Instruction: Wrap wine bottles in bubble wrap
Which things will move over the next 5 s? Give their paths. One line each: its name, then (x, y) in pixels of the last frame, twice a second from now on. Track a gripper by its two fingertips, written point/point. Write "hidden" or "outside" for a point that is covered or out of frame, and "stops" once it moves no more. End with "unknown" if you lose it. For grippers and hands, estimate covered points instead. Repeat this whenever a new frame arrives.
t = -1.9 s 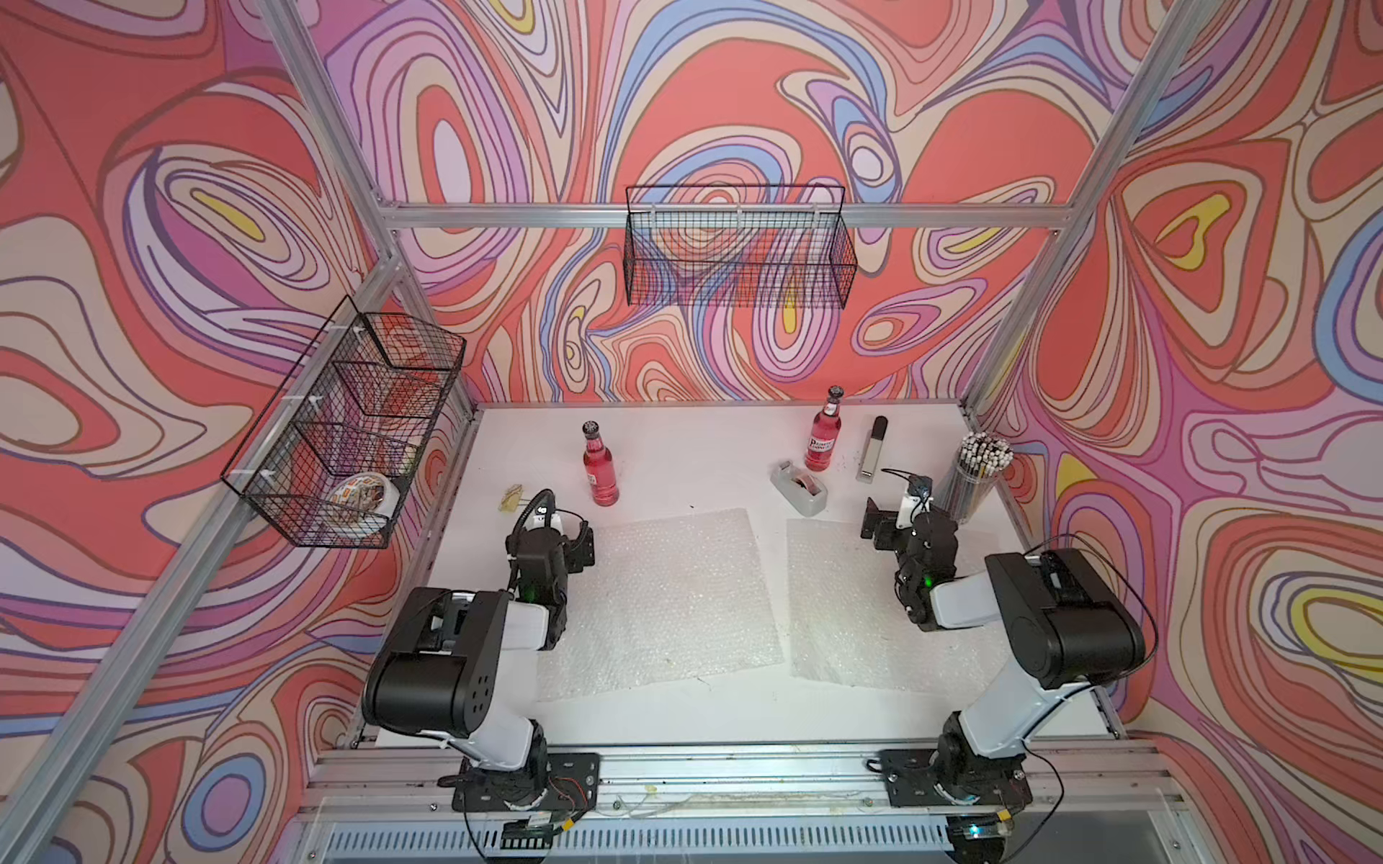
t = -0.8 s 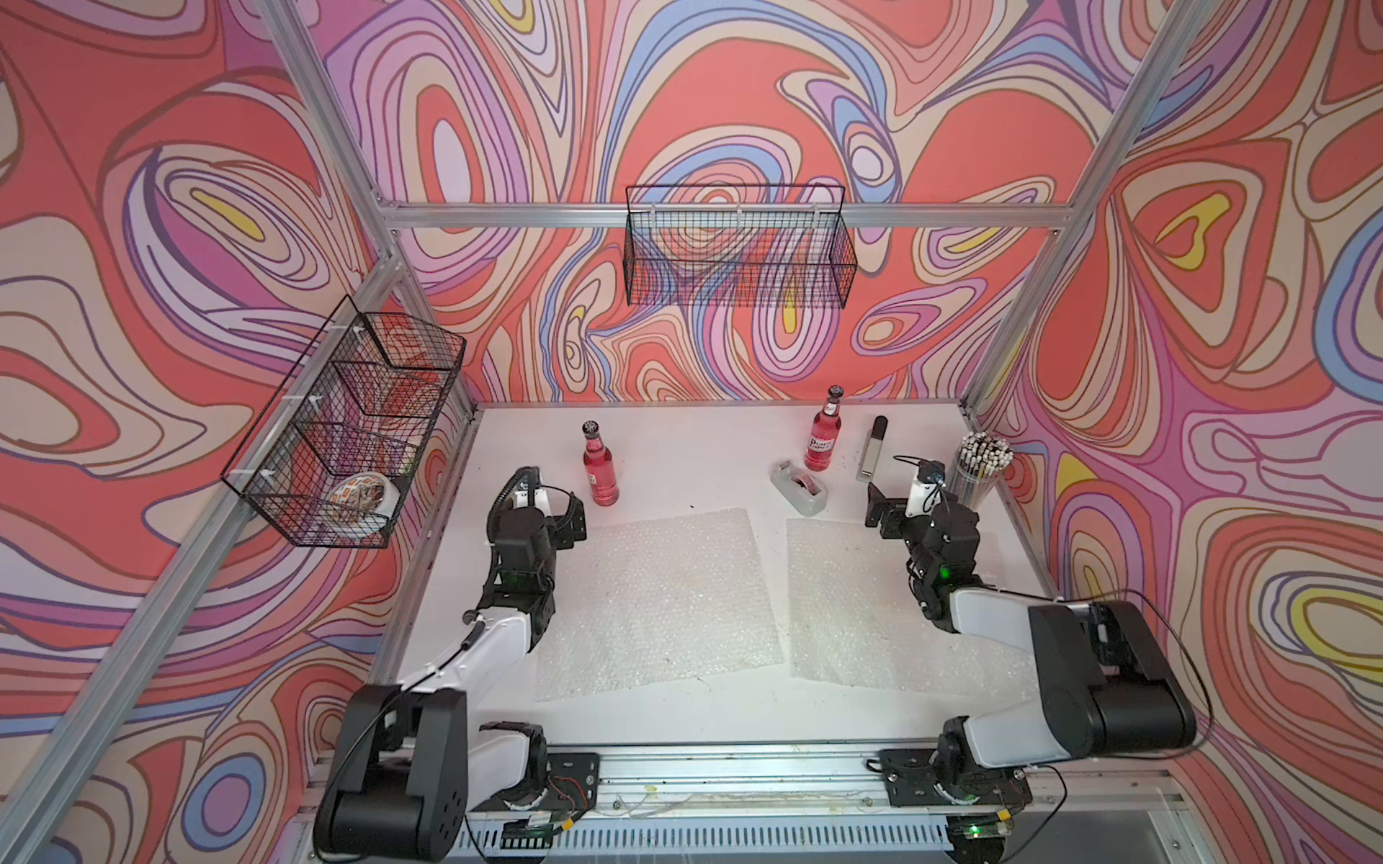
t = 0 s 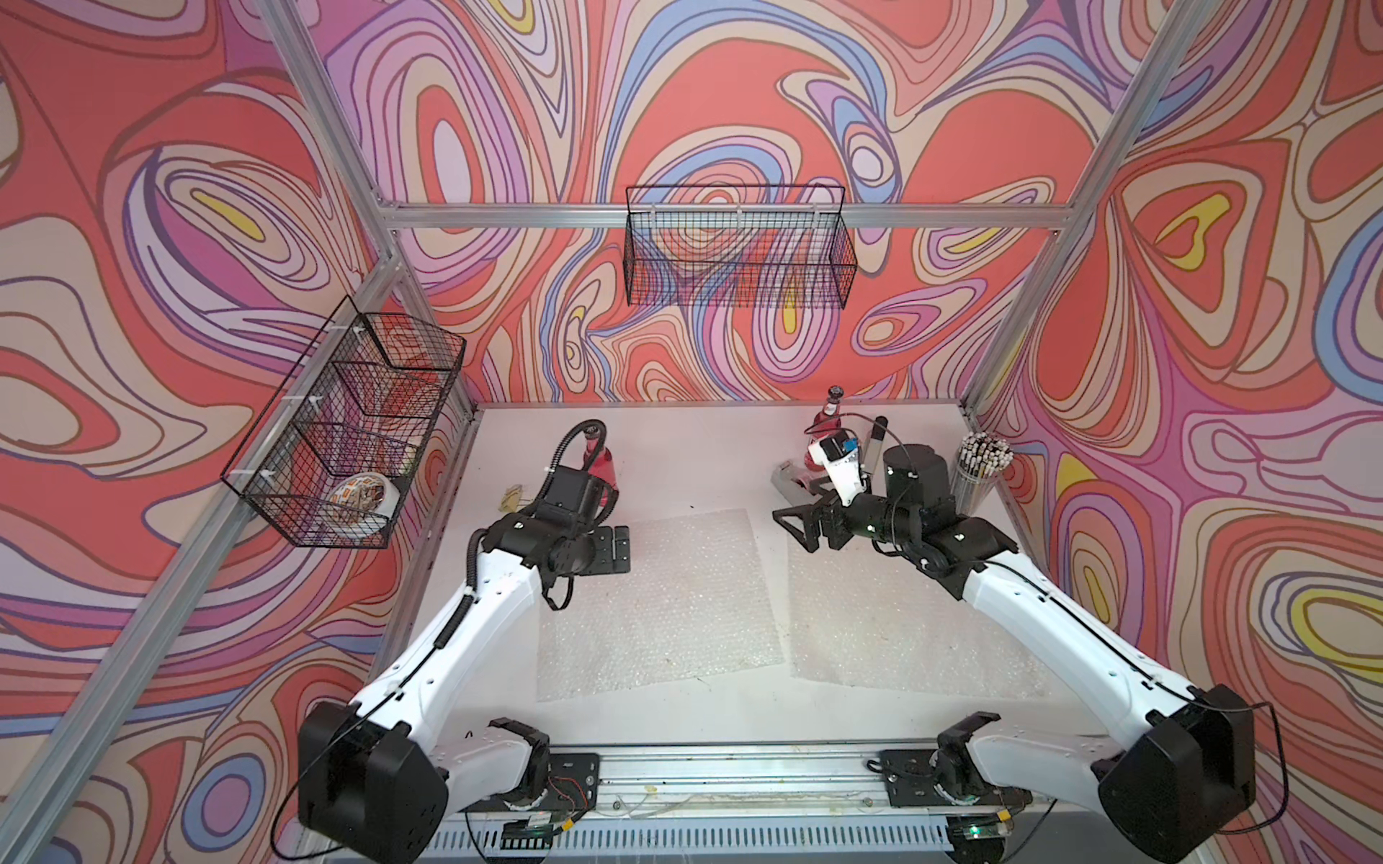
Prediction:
bubble wrap sheet: (657, 603) (657, 603) (657, 603) (662, 591) (669, 599) (676, 613) (687, 594) (691, 592) (693, 596) (698, 613) (698, 613)
robot's left gripper: (563, 555)/(621, 551) (658, 540)/(699, 567) (686, 520)/(711, 553) (692, 531)/(699, 542) (698, 529)/(699, 529) (651, 540)/(652, 540) (627, 553)/(628, 552) (636, 543)/(652, 521) (611, 517)/(650, 493) (587, 507)/(633, 497) (575, 483)/(620, 490)
robot's right gripper: (774, 515)/(810, 487) (777, 575)/(809, 547) (774, 588)/(806, 559) (773, 587)/(806, 559) (773, 586)/(807, 559) (765, 583)/(797, 559) (760, 579)/(792, 555) stops

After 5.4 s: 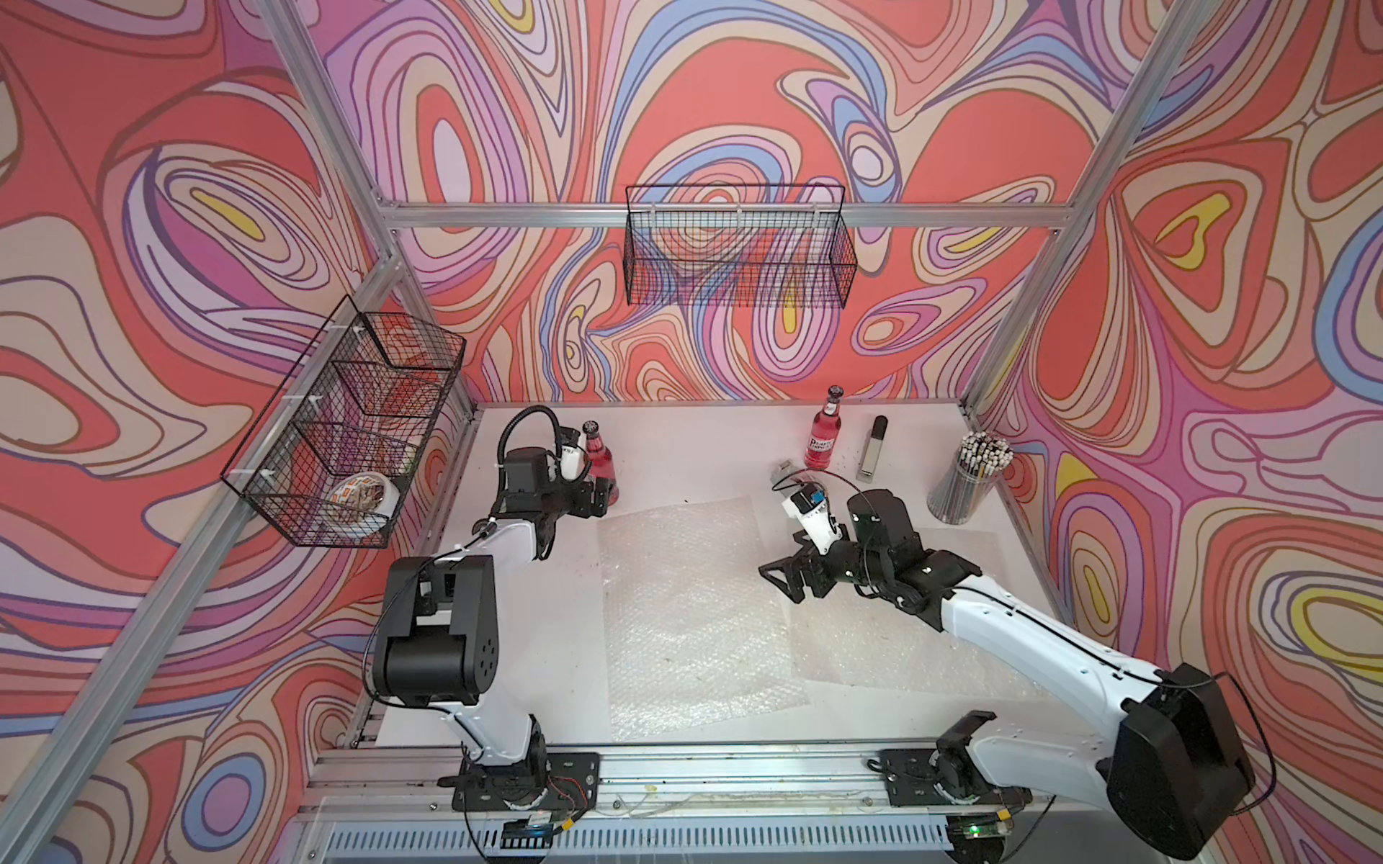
red wine bottle: (601, 469) (601, 469) (601, 469) (601, 469) (599, 470) (590, 471) (622, 581) (651, 600) (675, 610) (688, 608) (691, 607)
robot's left gripper: (573, 473)/(613, 482) (580, 455)/(614, 467) (593, 439)/(618, 453) (599, 446)/(618, 458) (598, 445)/(614, 456) (594, 446)/(612, 463) (638, 553)/(650, 580) (669, 588)/(676, 616) (697, 596)/(703, 623) (706, 591)/(716, 615) (711, 565)/(732, 612)

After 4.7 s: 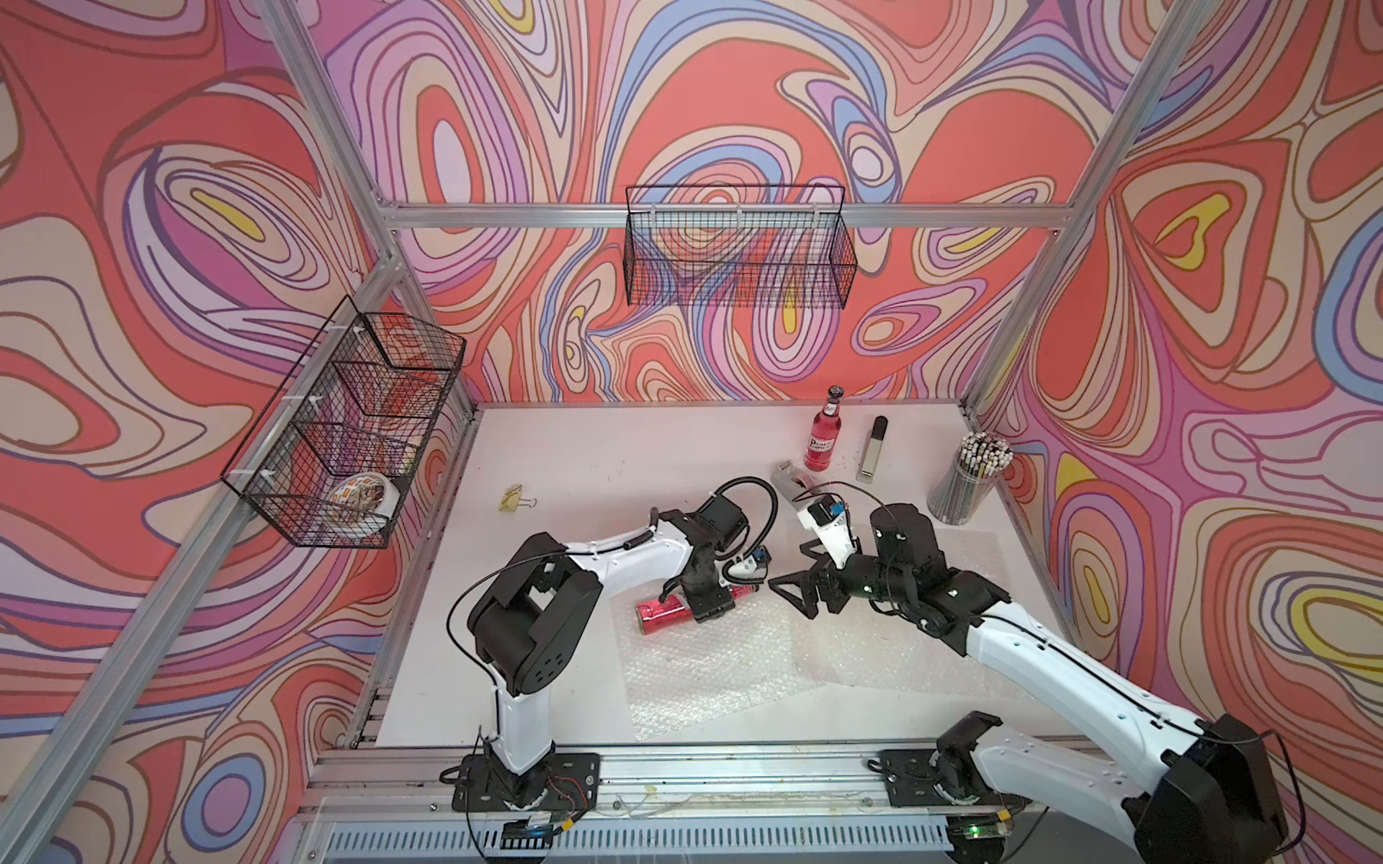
bubble wrap sheet: (705, 611) (705, 611) (705, 611) (705, 611) (703, 606) (696, 586) (693, 577) stops
robot's left gripper: (707, 586)/(720, 616) (688, 553)/(714, 600) (635, 553)/(675, 586) (646, 570)/(686, 596) (647, 572)/(686, 597) (623, 561)/(667, 592) (622, 579)/(657, 619) (648, 595)/(676, 615) (650, 603)/(680, 620) (655, 591)/(683, 609) (670, 593)/(695, 605)
robot's right gripper: (770, 582)/(801, 550) (757, 619)/(771, 573) (747, 701)/(744, 658) (762, 715)/(755, 682) (752, 689)/(751, 688) (720, 629)/(720, 628) (711, 575)/(711, 574) (715, 578)/(716, 573) (721, 577)/(725, 559) (734, 576)/(741, 541) (722, 605)/(726, 556)

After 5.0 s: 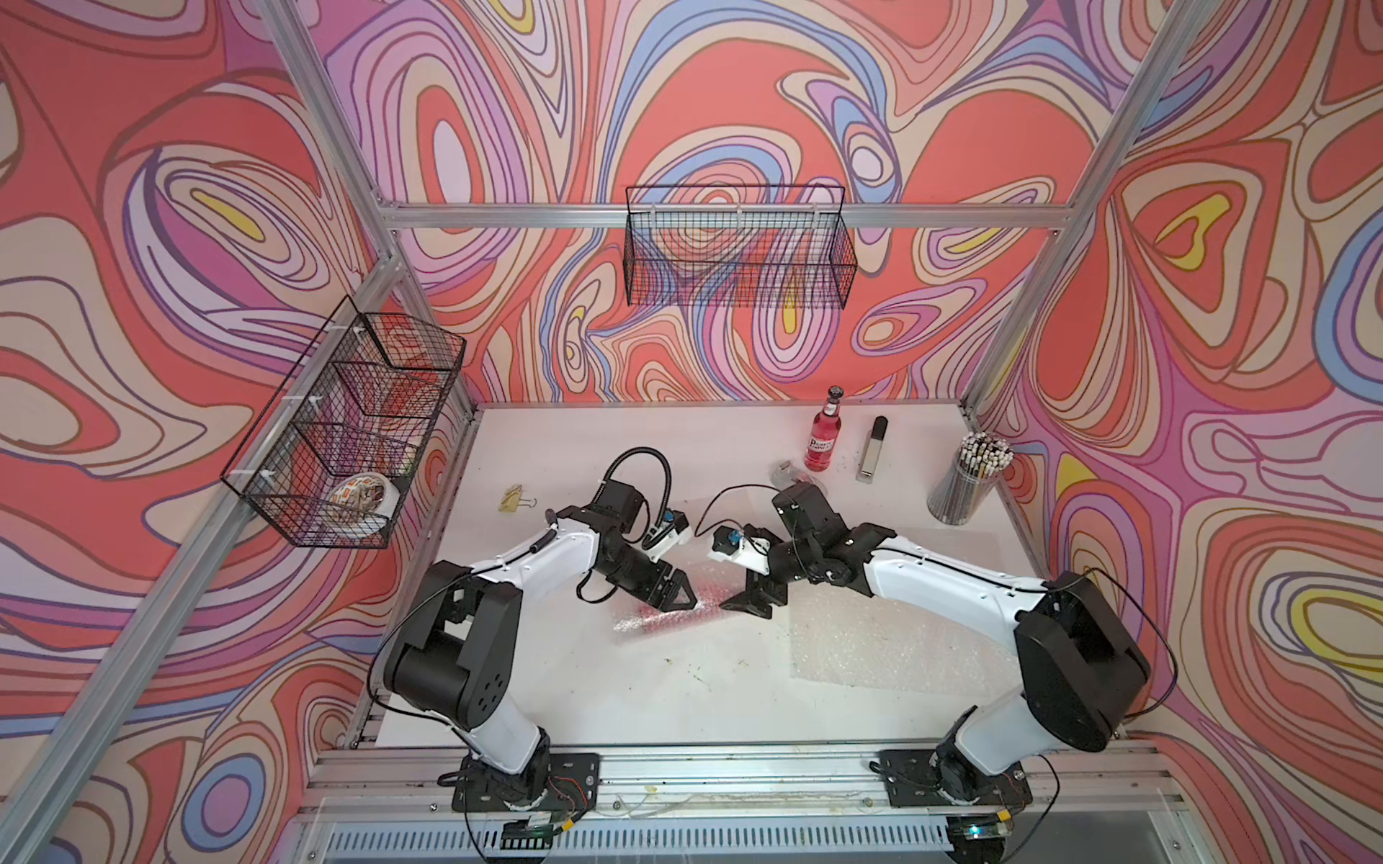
robot's left gripper: (670, 593)/(695, 605) (680, 596)/(701, 605) (679, 599)/(701, 606) (669, 597)/(694, 604) (640, 575)/(673, 591) (610, 566)/(644, 591) (618, 602)/(639, 636) (636, 617)/(644, 656) (662, 602)/(663, 649) (671, 596)/(671, 640) (671, 602)/(670, 636)
robot's right gripper: (722, 605)/(726, 556) (720, 624)/(721, 573) (716, 639)/(713, 586) (710, 644)/(703, 594) (708, 646)/(701, 598) (716, 645)/(710, 599) (724, 649)/(720, 610) stops

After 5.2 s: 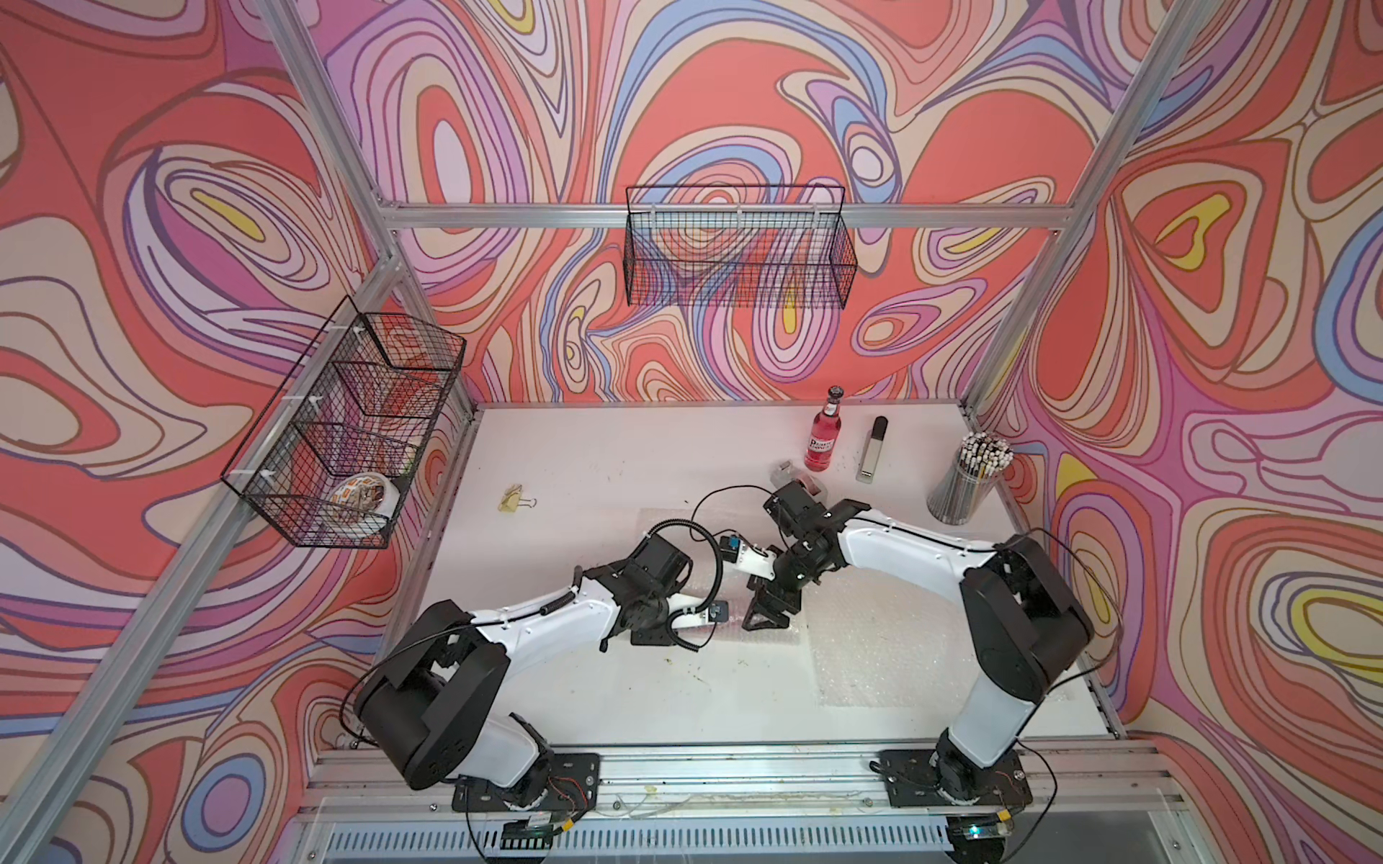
robot's left gripper: (672, 602)/(671, 633) (674, 604)/(675, 632) (680, 611)/(683, 634) (684, 616)/(689, 637) (683, 611)/(691, 640) (636, 564)/(656, 613) (611, 614)/(629, 672) (659, 603)/(654, 662) (672, 603)/(668, 633) (679, 615)/(678, 645) (686, 619)/(689, 643)
robot's right gripper: (747, 626)/(752, 589) (772, 613)/(784, 564) (722, 669)/(717, 612) (714, 650)/(707, 599) (710, 635)/(704, 603) (698, 645)/(695, 613) (691, 636)/(690, 614) (692, 635)/(691, 617) (693, 637)/(691, 619) (711, 618)/(713, 583) (767, 617)/(778, 567)

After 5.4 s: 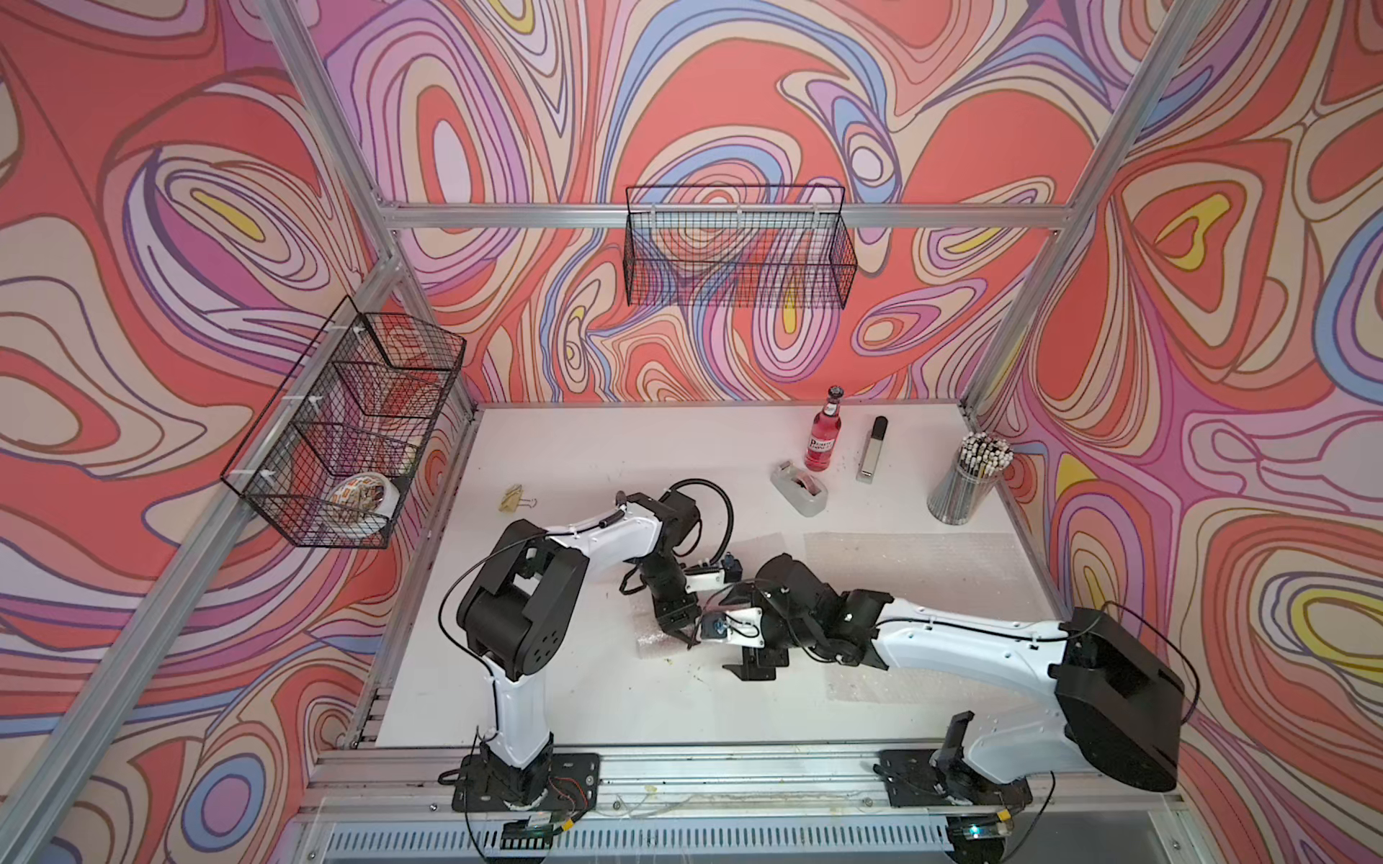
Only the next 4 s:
robot's left gripper: (691, 623)/(696, 644) (692, 625)/(698, 644) (690, 620)/(698, 646) (640, 575)/(657, 622) (617, 622)/(633, 675) (664, 609)/(662, 657) (671, 603)/(671, 630) (682, 597)/(683, 620) (686, 594)/(688, 617)
robot's right gripper: (726, 664)/(723, 605) (721, 646)/(714, 598) (717, 637)/(711, 605) (703, 654)/(700, 621) (690, 640)/(690, 617) (688, 637)/(689, 619) (690, 638)/(690, 618) (709, 620)/(715, 593) (740, 584)/(752, 554)

